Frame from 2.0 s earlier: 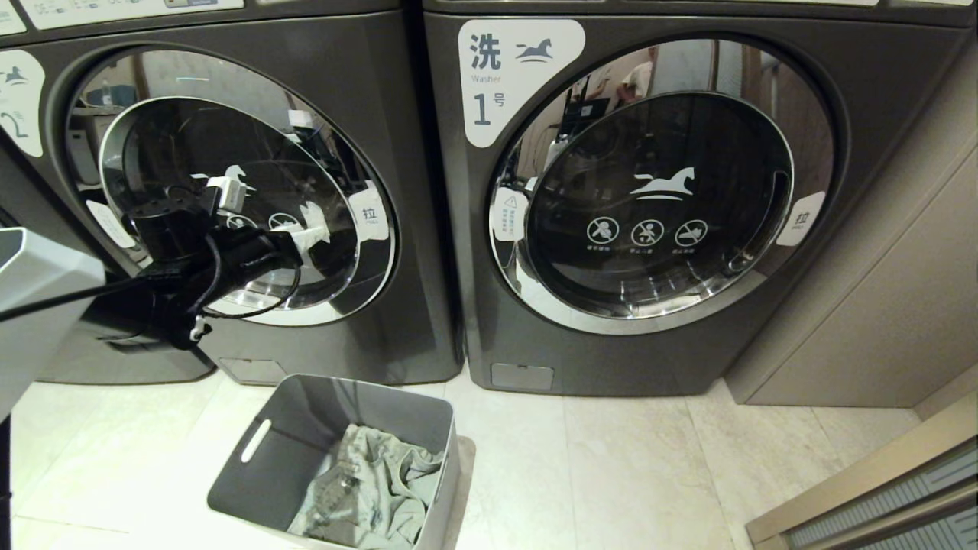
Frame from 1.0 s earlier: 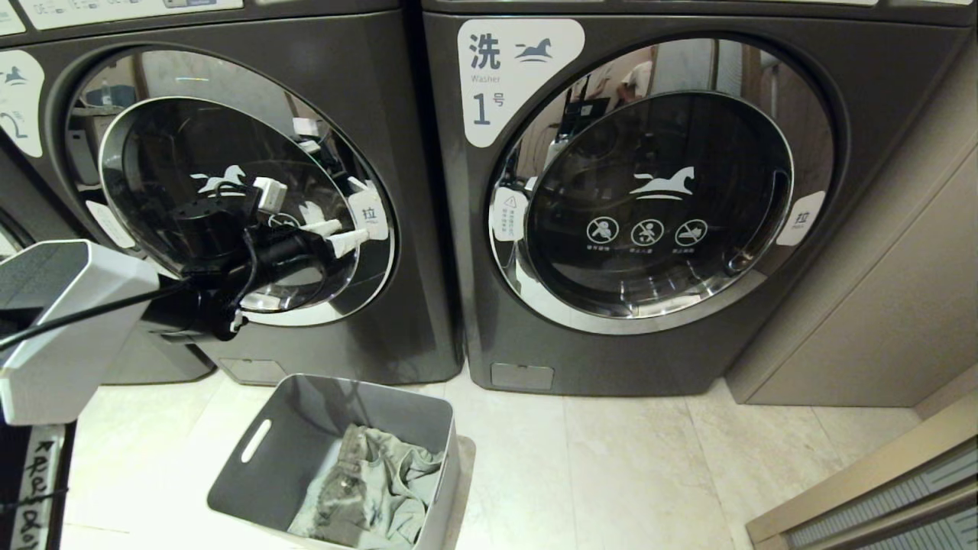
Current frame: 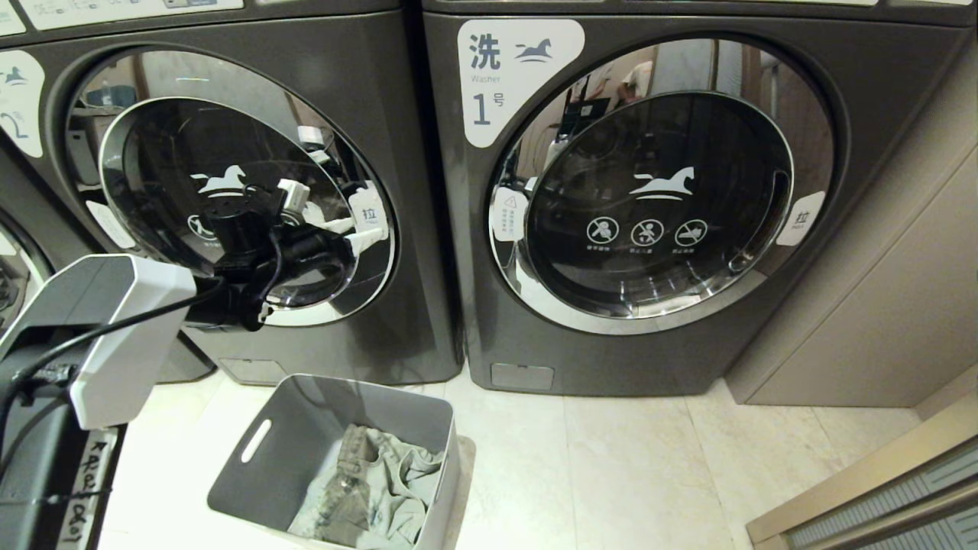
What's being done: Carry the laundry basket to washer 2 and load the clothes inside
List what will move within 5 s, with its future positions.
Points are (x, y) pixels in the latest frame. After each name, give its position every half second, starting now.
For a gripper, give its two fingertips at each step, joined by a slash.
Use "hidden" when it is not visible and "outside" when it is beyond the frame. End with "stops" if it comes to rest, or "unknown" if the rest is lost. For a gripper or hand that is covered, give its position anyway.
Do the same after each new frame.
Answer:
robot's left gripper: (340, 223)/(369, 232) (344, 227)/(373, 236) (359, 229)/(386, 239) (364, 232)/(391, 241) (367, 233)/(393, 243) (373, 235)/(392, 244) (380, 239)/(394, 245) (384, 241)/(395, 247) stops

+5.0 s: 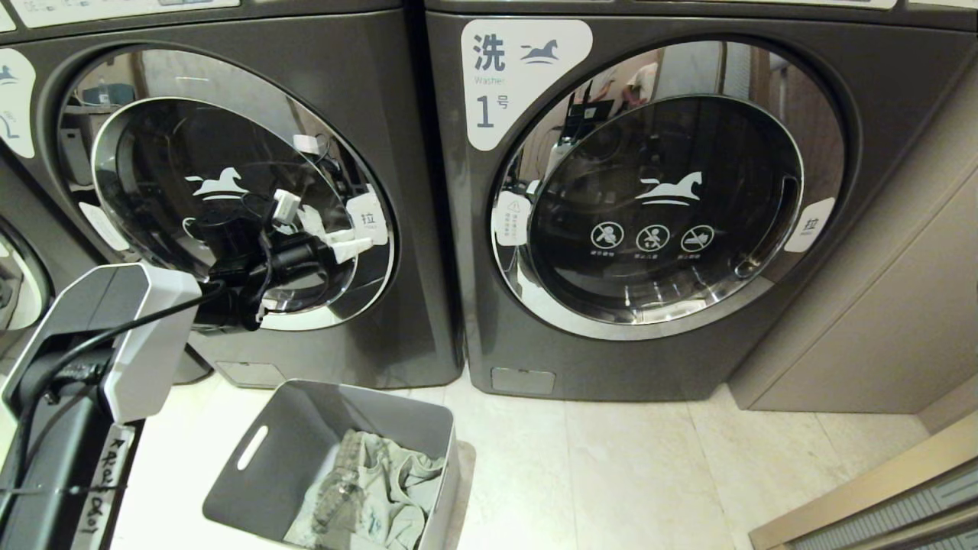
round glass washer door: (232, 191) (232, 191) (220, 199) (218, 200) (219, 200) (221, 201) (217, 203) (217, 203) (209, 210) (187, 228) (141, 272)
robot's left gripper: (390, 243)/(398, 251) (389, 242)/(398, 251) (384, 254)/(385, 266) (382, 251)/(385, 263) (382, 255)/(385, 266) (377, 251)/(384, 269) (351, 252)/(358, 269) (323, 255)/(332, 271) (294, 251)/(304, 265) (161, 208)/(176, 222) outside

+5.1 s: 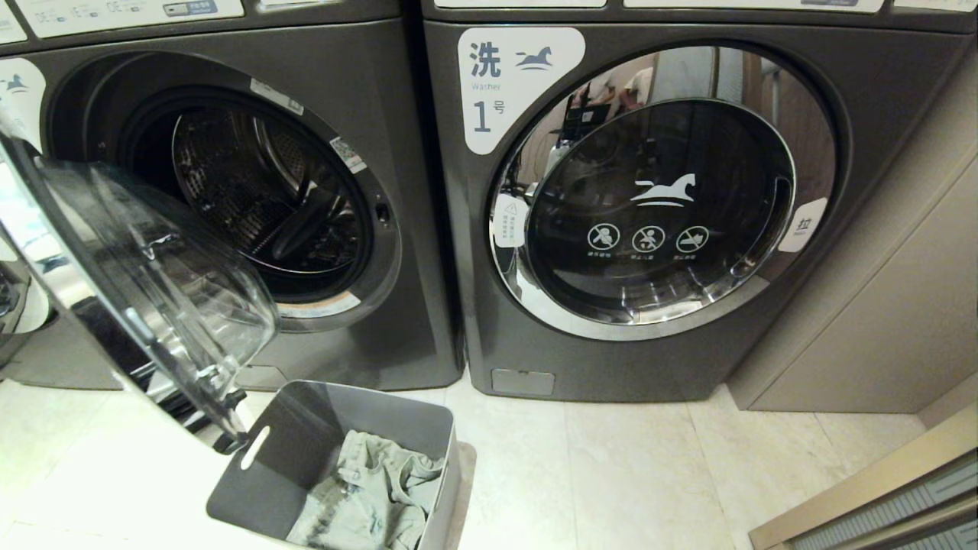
round glass washer door: (125, 287) (60, 333) (22, 346) (14, 347) (26, 345) (37, 343) (27, 343) (9, 345) (1, 333) (0, 319) (0, 304)

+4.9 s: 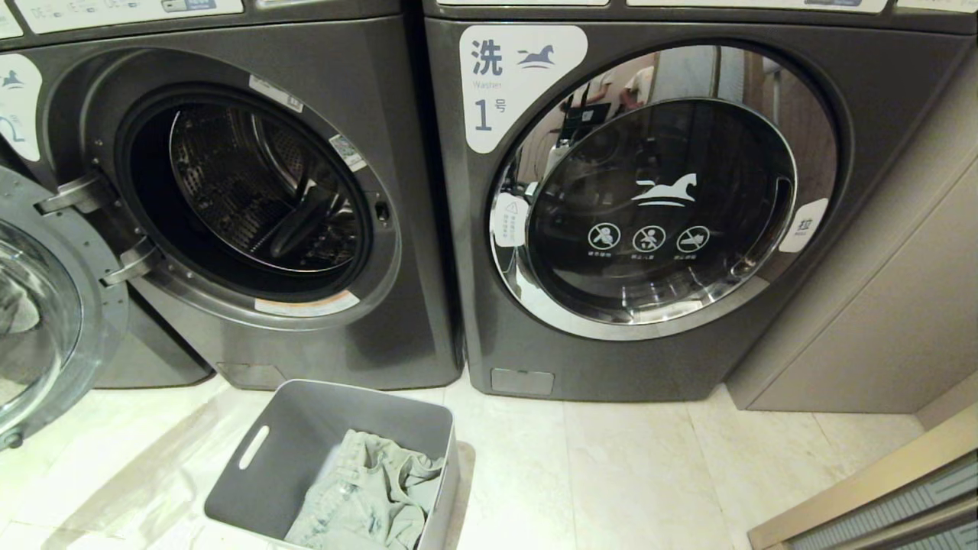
round glass washer door: (0, 309) (0, 293) (0, 292) (0, 296) (0, 293) (0, 292) (0, 292) (0, 292) (0, 292) (13, 286) (40, 281)
robot's left gripper: outside outside outside (61, 469)/(65, 469) outside outside outside stops

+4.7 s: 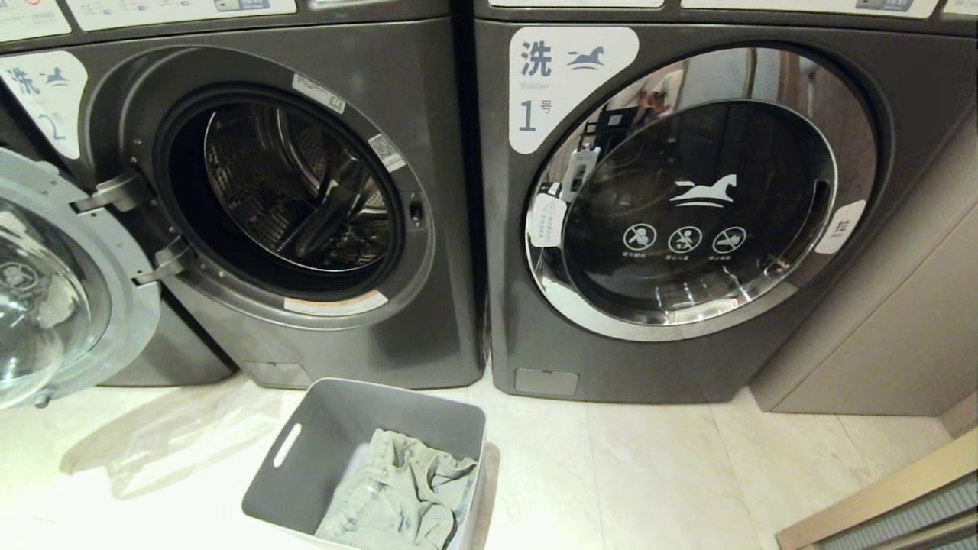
round glass washer door: (18, 284) (51, 279) (83, 274) (116, 272) (148, 270) (178, 269) (183, 269) (169, 288) (149, 313) (139, 327) (132, 322)

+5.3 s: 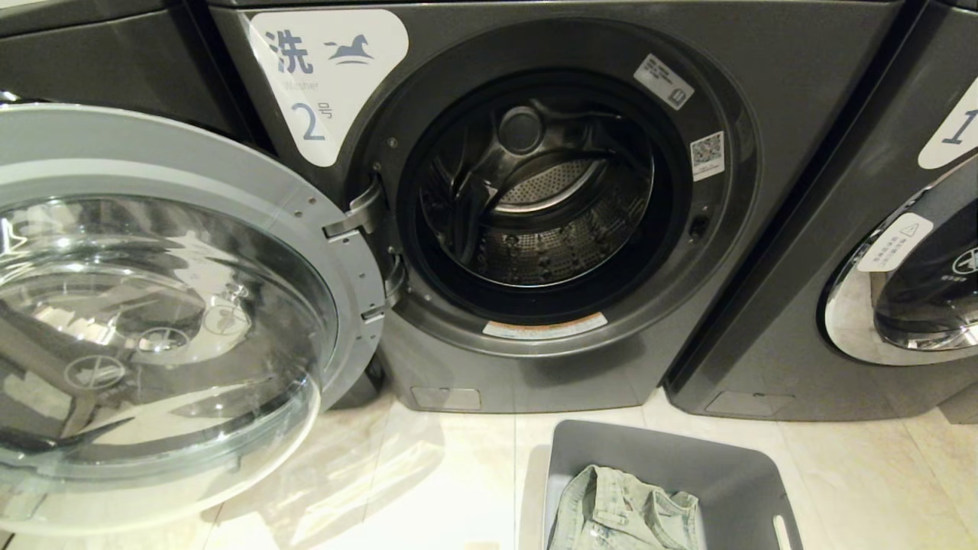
round glass washer door: (125, 318) (93, 311) (64, 304) (32, 299) (9, 295) stops
robot's right gripper: outside outside outside outside outside outside outside outside outside (947, 496)/(949, 495) outside

